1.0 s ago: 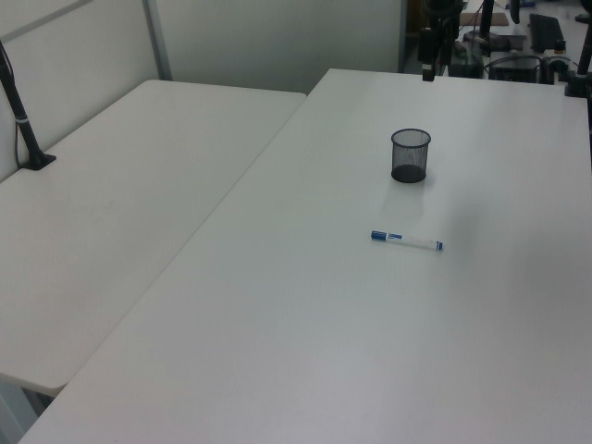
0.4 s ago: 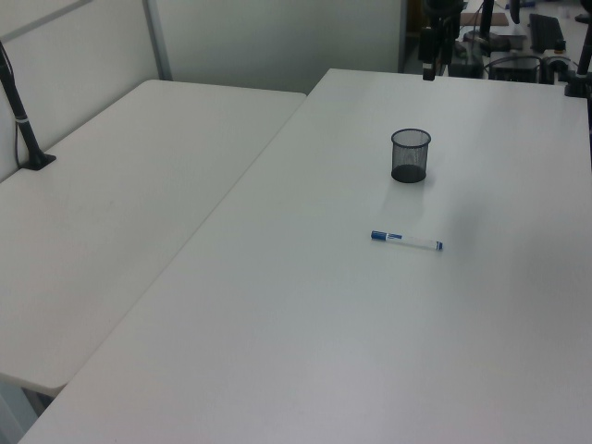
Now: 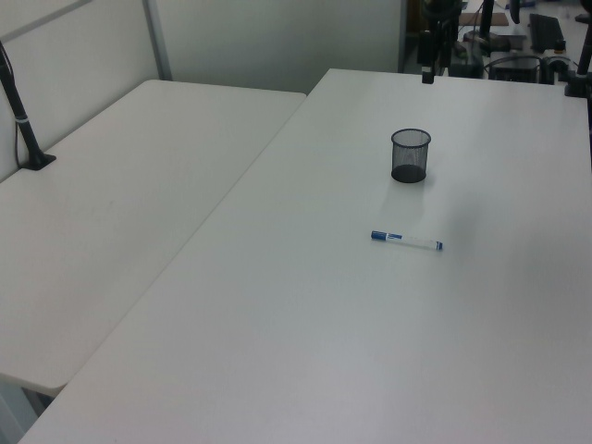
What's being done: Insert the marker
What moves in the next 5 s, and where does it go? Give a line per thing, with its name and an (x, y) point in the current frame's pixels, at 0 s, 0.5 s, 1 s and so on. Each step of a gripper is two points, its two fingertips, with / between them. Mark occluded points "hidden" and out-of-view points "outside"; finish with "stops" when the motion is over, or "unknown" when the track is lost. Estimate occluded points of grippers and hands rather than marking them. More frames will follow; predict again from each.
blue and white marker: (407, 241) (407, 241) (407, 241) (407, 241) (407, 241) (405, 238) (418, 175) (435, 128) (432, 101) (415, 80) (398, 83)
gripper: (443, 69)/(428, 84) (424, 106)/(412, 125) (401, 169)/(387, 192) (398, 214)/(391, 233) (391, 235)/(387, 243) (388, 235)/(386, 240) (400, 172)/(397, 176) (415, 124)/(413, 127) (417, 96)/(414, 99) (402, 71)/(398, 74) (386, 71)/(382, 74)

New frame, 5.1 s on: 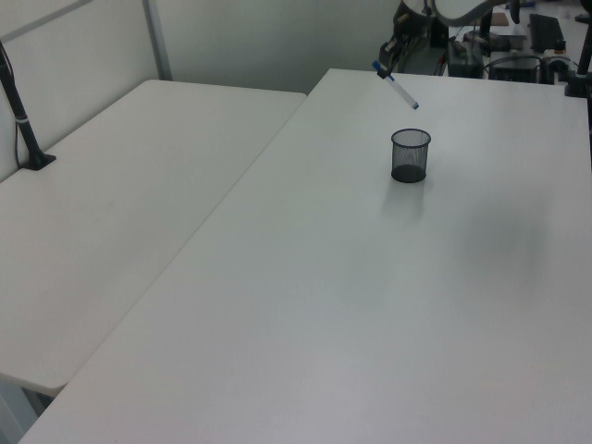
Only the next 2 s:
blue and white marker: (396, 85) (391, 114) (392, 129) (398, 137) (405, 147)
gripper: (385, 75)/(381, 78) (379, 106)/(375, 109) (380, 120)/(377, 123) (385, 118)/(380, 123) (405, 101)/(388, 115)

